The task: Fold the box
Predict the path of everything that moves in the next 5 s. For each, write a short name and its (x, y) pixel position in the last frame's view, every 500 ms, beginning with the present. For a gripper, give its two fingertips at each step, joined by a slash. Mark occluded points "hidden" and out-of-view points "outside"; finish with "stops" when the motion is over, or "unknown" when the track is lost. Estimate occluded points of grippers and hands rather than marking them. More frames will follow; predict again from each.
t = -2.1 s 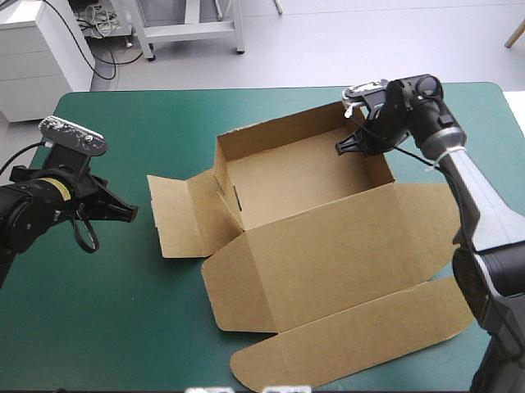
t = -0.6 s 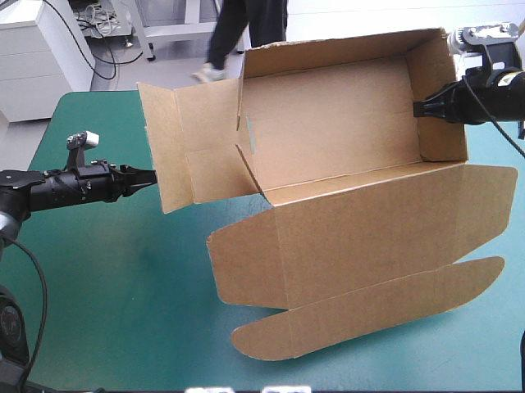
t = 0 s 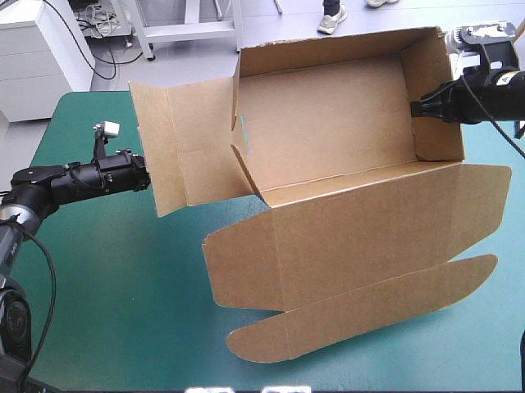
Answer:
brown cardboard box: (331, 192) (331, 190) (330, 187) (324, 180) (319, 173) (308, 163) (303, 154) (308, 152) (305, 155) (302, 226) (296, 249)
left gripper: (185, 167)/(185, 161) (200, 159)/(199, 153) (203, 154)/(202, 147) (217, 148)/(217, 141) (232, 142)/(231, 135) (232, 132)/(232, 113) (225, 124)/(222, 95) (217, 122)/(211, 99) (212, 120)/(207, 114) (219, 162)/(213, 160) (223, 179)/(216, 178)
right gripper: (428, 111)/(436, 111) (416, 112)/(424, 111) (398, 114)/(405, 112) (390, 110)/(398, 108) (383, 106)/(390, 105) (374, 101)/(381, 100) (370, 97)/(378, 96) (374, 95)/(381, 94) (374, 101)/(381, 100) (361, 145)/(368, 144) (348, 165)/(356, 164)

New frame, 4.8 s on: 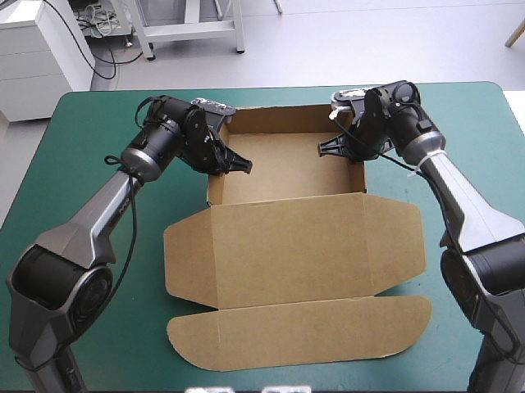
brown cardboard box: (295, 244) (298, 257) (285, 249) (285, 249) (285, 249) (285, 249) (285, 249) (283, 250) (304, 250) (383, 207) (411, 199)
left gripper: (221, 172)/(215, 170) (225, 189)/(218, 188) (234, 186)/(203, 175) (221, 154)/(198, 141) (169, 152)/(172, 126) (143, 249)/(138, 216) (138, 310)/(131, 274) (138, 321)/(131, 285) stops
right gripper: (349, 160)/(357, 160) (347, 171)/(354, 170) (320, 177)/(359, 170) (335, 157)/(371, 147) (353, 149)/(385, 138) (342, 156)/(376, 146) (328, 173)/(365, 162) (332, 179)/(356, 172) (341, 165)/(351, 162) (431, 131)/(438, 131) (470, 118)/(480, 120)

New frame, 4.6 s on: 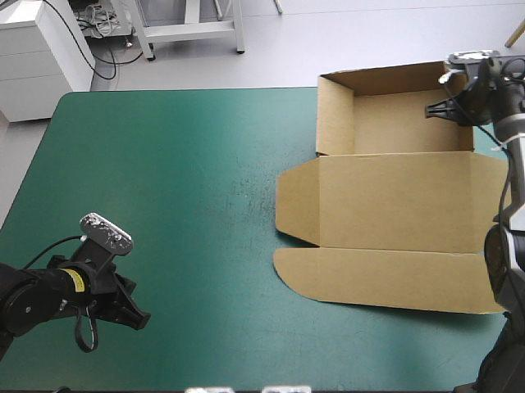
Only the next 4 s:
brown cardboard box: (404, 195) (414, 200) (424, 204) (431, 208) stops
left gripper: (138, 321)/(130, 285) (138, 321)/(131, 284) (139, 320)/(132, 284) (140, 318)/(133, 281) (143, 317)/(136, 277) (142, 339)/(134, 296) (140, 361)/(134, 317) (140, 370)/(133, 327) (139, 374)/(132, 331)
right gripper: (455, 123)/(463, 123) (474, 117)/(485, 119) (494, 111)/(507, 115) (487, 108)/(502, 107) (398, 144)/(411, 117) (361, 243)/(379, 212) (383, 324)/(398, 293) (390, 342)/(402, 308) (392, 346)/(404, 310)

